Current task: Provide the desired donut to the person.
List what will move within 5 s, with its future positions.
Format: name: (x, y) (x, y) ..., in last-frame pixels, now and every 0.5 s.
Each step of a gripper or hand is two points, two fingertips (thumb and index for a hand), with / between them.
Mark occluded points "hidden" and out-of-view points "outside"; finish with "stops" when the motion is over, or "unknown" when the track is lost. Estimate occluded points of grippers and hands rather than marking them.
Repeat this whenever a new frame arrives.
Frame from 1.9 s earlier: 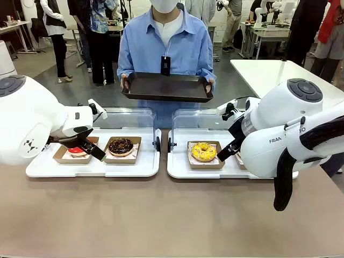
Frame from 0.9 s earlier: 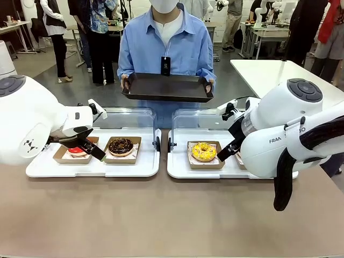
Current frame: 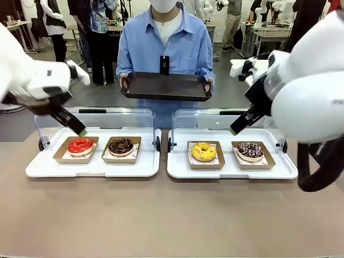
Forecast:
black serving tray: (166, 87) (167, 87) (169, 87) (170, 87) (169, 87) (169, 86) (168, 86) (169, 85) (171, 84) (171, 82) (170, 81)
hand on the left: (126, 76)/(126, 88) (127, 76)/(128, 87) (129, 76)/(129, 87) (130, 76)/(131, 87) (128, 76)/(130, 87) (128, 76)/(129, 87) (128, 76)/(129, 87) (128, 75)/(130, 85) (121, 68)/(119, 85) (122, 75)/(120, 93) (122, 82)/(120, 101)
robot's left gripper: (82, 133)/(63, 119) (74, 121)/(54, 106) (73, 120)/(56, 107) (40, 106)/(47, 94) outside/(14, 89) outside/(2, 92) outside stops
robot's right gripper: (254, 118)/(234, 132) (261, 112)/(240, 126) (265, 117)/(248, 124) (286, 92)/(287, 107) (322, 87)/(330, 101) (336, 91)/outside (338, 95)/outside (341, 97)/outside stops

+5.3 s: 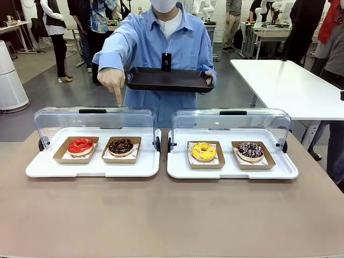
robot's left gripper: outside outside outside/(4, 97) (55, 136)/(64, 116) (87, 158)/(93, 138) (87, 162)/(92, 143) (89, 162)/(94, 143) (90, 163)/(95, 144) (98, 163)/(104, 146) (100, 167)/(108, 150) (100, 168)/(108, 151)

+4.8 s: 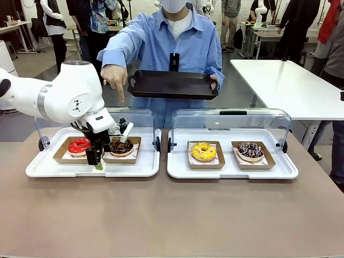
chocolate sprinkle donut in paper box: (122, 149) (122, 149) (122, 149) (121, 150) (119, 150) (118, 147) (118, 142) (120, 135) (122, 118) (120, 106) (121, 106)
hand on the left: (124, 84)/(123, 102) (124, 83)/(123, 102) (122, 83)/(121, 101) (122, 82)/(121, 98) (124, 75)/(124, 86) (130, 77)/(130, 90) (136, 80)/(133, 89) (135, 76)/(132, 86) (133, 74)/(130, 86) (132, 75)/(128, 85) (121, 74)/(121, 86)
robot's left gripper: (100, 168)/(108, 152) (100, 168)/(108, 151) (103, 168)/(106, 161) (105, 164)/(106, 162) (105, 164)/(106, 162) (105, 159)/(105, 159) (99, 150)/(100, 150) (100, 149)/(101, 149) (100, 120)/(100, 120) (99, 116)/(99, 116) (100, 116)/(101, 116)

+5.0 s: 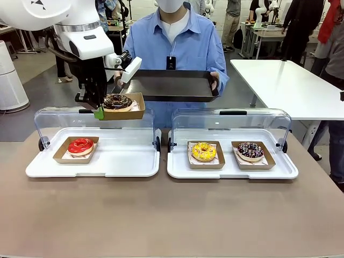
chocolate sprinkle donut in paper box: (121, 106) (121, 107) (121, 107) (122, 103) (122, 85) (117, 73) (120, 76) (125, 83) (130, 87) (128, 90) (127, 91)
black serving tray: (167, 85) (160, 95) (160, 96) (159, 96) stops
hand on the left: (121, 74)/(121, 86) (120, 82)/(113, 94) (120, 83)/(112, 94) (118, 83)/(111, 95) (115, 83)/(110, 95) stops
hand on the right: (211, 74)/(213, 89) (207, 83)/(211, 100) (207, 84)/(211, 101) (206, 84)/(210, 101) (205, 84)/(209, 101) stops
robot's left gripper: (100, 116)/(101, 116) (100, 116)/(101, 116) (100, 116)/(101, 116) (100, 116)/(101, 116) (101, 97)/(102, 97) (97, 73)/(97, 73) (101, 77)/(101, 77) (107, 86)/(107, 86) (111, 90)/(112, 89) (107, 94)/(114, 89) (107, 94)/(114, 88)

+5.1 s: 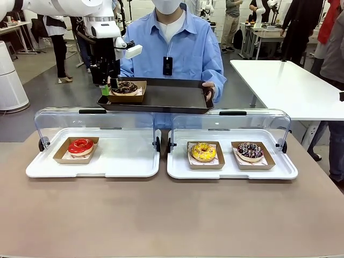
chocolate sprinkle donut in paper box: (127, 91) (127, 91) (126, 91) (126, 91) (124, 91) (125, 88) (130, 81) (139, 83) (140, 86) (140, 84) (138, 83)
black serving tray: (156, 95) (156, 95) (156, 95) (156, 95) (155, 95) (155, 92) (159, 84) (165, 85) (166, 89) (164, 87) (163, 87)
hand on the left: (113, 81)/(108, 94) (112, 81)/(108, 94) (112, 80)/(108, 93) (111, 80)/(107, 93) (109, 81)/(105, 92) (109, 79)/(105, 89) (115, 71)/(111, 82) (125, 75)/(123, 84) (127, 79)/(126, 89) (128, 77)/(124, 86) (129, 77)/(124, 86)
hand on the right: (203, 84)/(207, 99) (202, 84)/(207, 99) (202, 83)/(207, 99) (202, 83)/(206, 98) (200, 82)/(205, 98) (200, 80)/(205, 95) (202, 74)/(206, 87) (203, 77)/(207, 88) (202, 82)/(206, 92) (200, 81)/(205, 92) (204, 78)/(206, 90)
robot's left gripper: (106, 94)/(115, 88) (103, 92)/(116, 84) (103, 93)/(116, 84) (103, 93)/(116, 84) (77, 82)/(90, 70) (23, 109)/(42, 92) (25, 109)/(44, 92) (23, 100)/(37, 80) (3, 98)/(18, 81) outside outside/(2, 100)

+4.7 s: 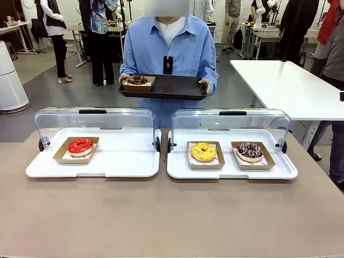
chocolate sprinkle donut in paper box: (139, 83) (138, 83) (137, 82) (137, 81) (136, 81) (134, 81) (130, 83) (130, 83) (133, 82) (136, 81) (137, 81)
black serving tray: (163, 87) (163, 86) (162, 85) (161, 84) (160, 83) (158, 84) (154, 85) (153, 85) (158, 84) (161, 84) (161, 84)
hand on the left: (128, 77)/(124, 86) (129, 78)/(124, 86) (129, 77)/(124, 85) (129, 76)/(124, 84) (128, 75)/(123, 84) (126, 76)/(121, 84) (122, 77)/(117, 85) (121, 77)/(117, 85) (126, 76)/(120, 85) (128, 75)/(123, 84) (130, 75)/(124, 84)
hand on the right: (199, 82)/(204, 92) (208, 76)/(208, 88) (216, 60)/(208, 71) (214, 76)/(203, 90) (210, 93)/(202, 109) (209, 92)/(201, 107) (206, 89)/(199, 105) (205, 88)/(197, 103) (205, 85)/(197, 99) (209, 84)/(202, 98) (207, 83)/(200, 97)
robot's right gripper: (341, 97)/outside (341, 97)/outside (341, 97)/outside (341, 97)/outside (341, 97)/outside (341, 97)/outside (333, 99)/(341, 112) (276, 108)/(279, 121) (254, 149)/(261, 167) (252, 152)/(257, 169) (249, 153)/(255, 170)

